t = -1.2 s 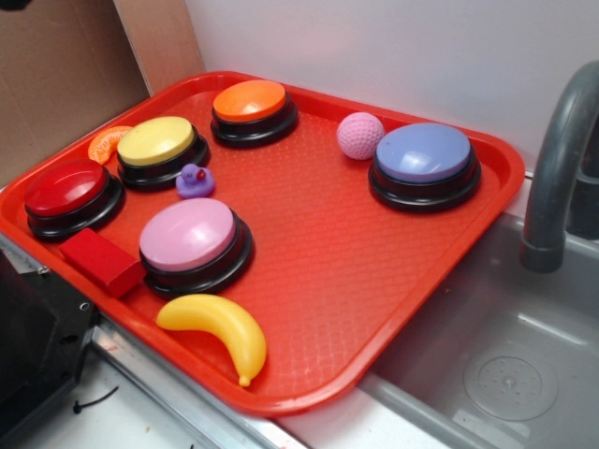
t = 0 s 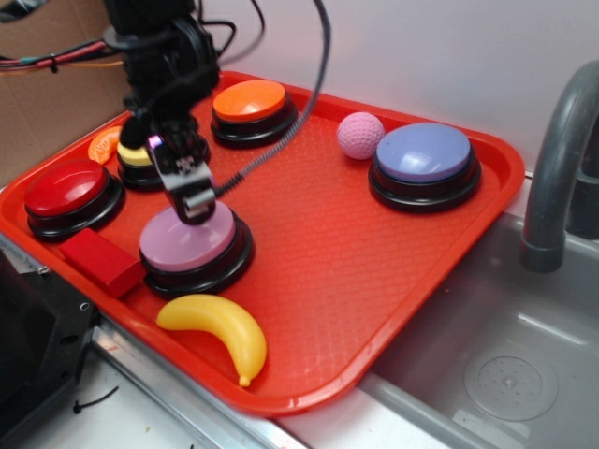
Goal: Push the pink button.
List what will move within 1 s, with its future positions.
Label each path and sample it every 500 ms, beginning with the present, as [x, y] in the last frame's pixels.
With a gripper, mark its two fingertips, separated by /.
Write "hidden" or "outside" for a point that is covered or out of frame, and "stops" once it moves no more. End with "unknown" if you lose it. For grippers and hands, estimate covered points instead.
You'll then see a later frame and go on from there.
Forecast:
robot's right gripper: [169, 173]/[193, 213] [184, 210]/[202, 254] [185, 210]/[204, 256]

